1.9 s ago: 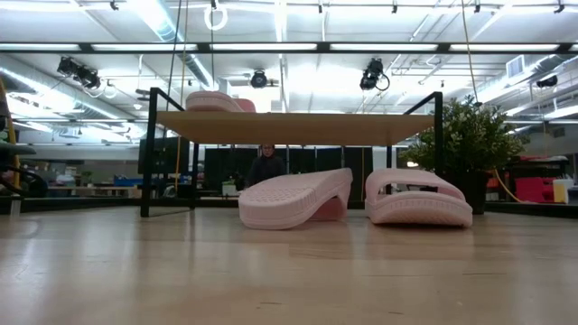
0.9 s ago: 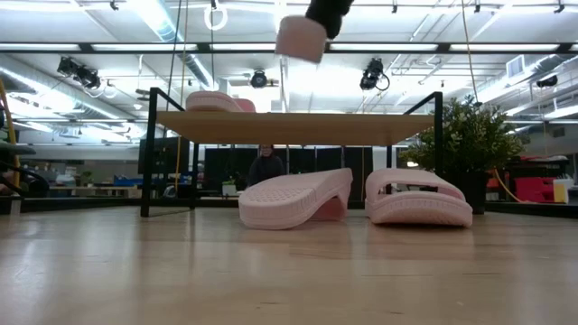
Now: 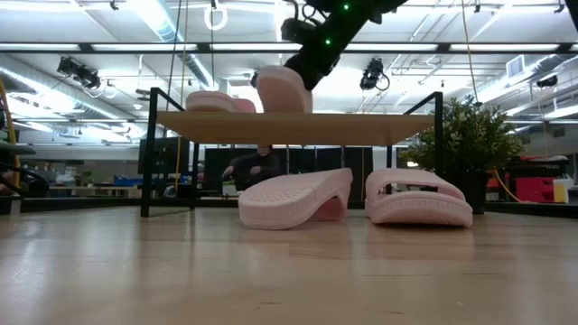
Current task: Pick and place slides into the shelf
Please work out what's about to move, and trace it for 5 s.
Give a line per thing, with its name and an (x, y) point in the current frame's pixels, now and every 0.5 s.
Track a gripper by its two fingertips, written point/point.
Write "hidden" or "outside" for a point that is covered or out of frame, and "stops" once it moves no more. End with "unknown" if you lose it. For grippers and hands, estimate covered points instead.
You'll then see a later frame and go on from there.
pink slide sandal: (220, 105) (219, 105) (218, 104) (213, 103) (209, 102) stops
pink slide sandal: (284, 92) (284, 97) (283, 100) (278, 96) (272, 93) (272, 97) (273, 100) stops
robot's right gripper: (290, 93)/(290, 92) (286, 109)/(287, 109) (276, 104)/(276, 104) (274, 102)/(275, 102) (269, 101)/(271, 100) (267, 101)/(273, 100) (266, 100)/(272, 100) (255, 84)/(260, 84) (266, 54)/(269, 57) (239, 55)/(240, 56) (236, 37)/(236, 38)

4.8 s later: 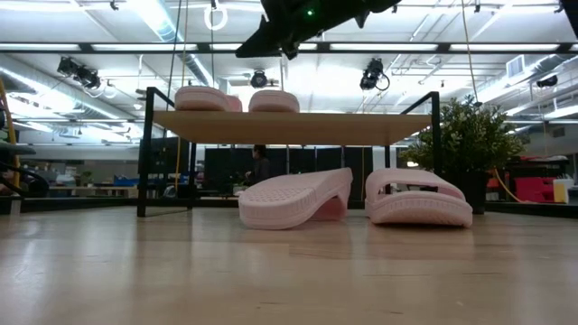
robot's left gripper: outside outside (223, 21)/(227, 17) (225, 65)/(225, 65) (209, 76)/(209, 76) (214, 95)/(214, 95) (214, 104)/(214, 104) (215, 105)/(215, 105) (214, 105)/(215, 104) (214, 68)/(215, 64) (263, 4)/outside
robot's right gripper: (236, 51)/(237, 51) (279, 38)/(279, 38) (300, 2)/(301, 2) outside outside outside outside outside outside outside outside

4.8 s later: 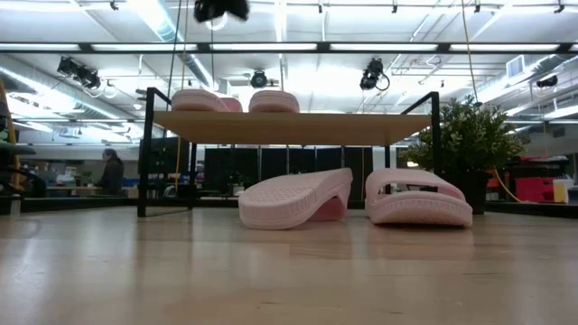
robot's left gripper: (246, 21)/(248, 14) (268, 2)/outside (292, 25)/(298, 16) (284, 61)/(295, 49) (258, 58)/(271, 43) (253, 147)/(262, 142) (253, 161)/(271, 151) (321, 137)/(355, 112) (314, 155)/(348, 135) (308, 160)/(344, 140) (271, 173)/(307, 159)
robot's right gripper: outside outside (466, 12)/(465, 14) (477, 3)/(475, 6) outside outside outside outside outside outside outside

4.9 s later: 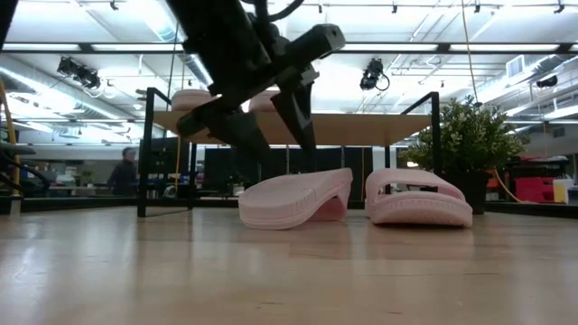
pink slide sandal: (296, 199) (296, 199) (296, 199) (296, 199) (296, 199) (296, 199) (296, 199) (296, 199) (302, 196) (305, 192) (279, 188)
robot's left gripper: (278, 172)/(313, 157) (256, 170)/(286, 162) (212, 160)/(242, 158) (184, 169)/(219, 162) (169, 190)/(202, 163) (208, 200)/(248, 159) (239, 199)/(278, 160) (255, 218)/(293, 179) (273, 216)/(305, 178) (282, 204)/(292, 191) (268, 181)/(277, 162)

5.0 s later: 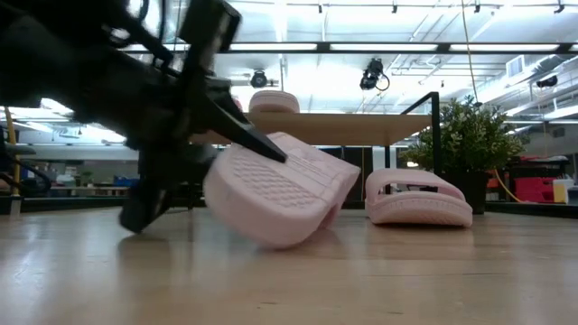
pink slide sandal: (279, 188) (276, 96) (360, 7) (384, 0) (387, 0) (389, 0) (389, 0) (390, 0) hidden (381, 0) (363, 17)
robot's left gripper: (268, 181)/(277, 162) (276, 86)/(283, 60) outside outside outside outside outside outside outside outside outside

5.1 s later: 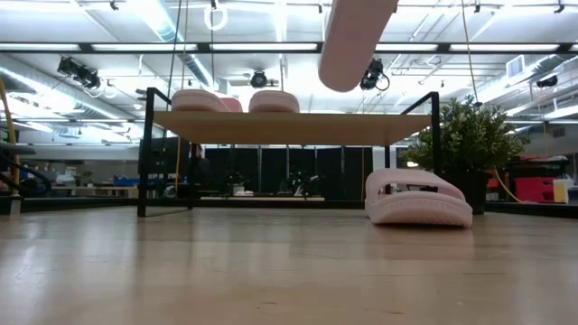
pink slide sandal: (274, 104) (274, 104) (274, 104) (264, 103) (256, 102) stops
pink slide sandal: (359, 22) (349, 35) (337, 57) (324, 63) (316, 63) (318, 61) (322, 59) (325, 63) stops
robot's right gripper: outside outside (341, 26)/(340, 26) (325, 40)/(324, 40) (318, 37)/(317, 37) (322, 32)/(320, 32) (325, 26)/(323, 26) (333, 43)/(331, 45) (330, 53)/(327, 56) (332, 50)/(327, 56) (335, 40)/(328, 52)

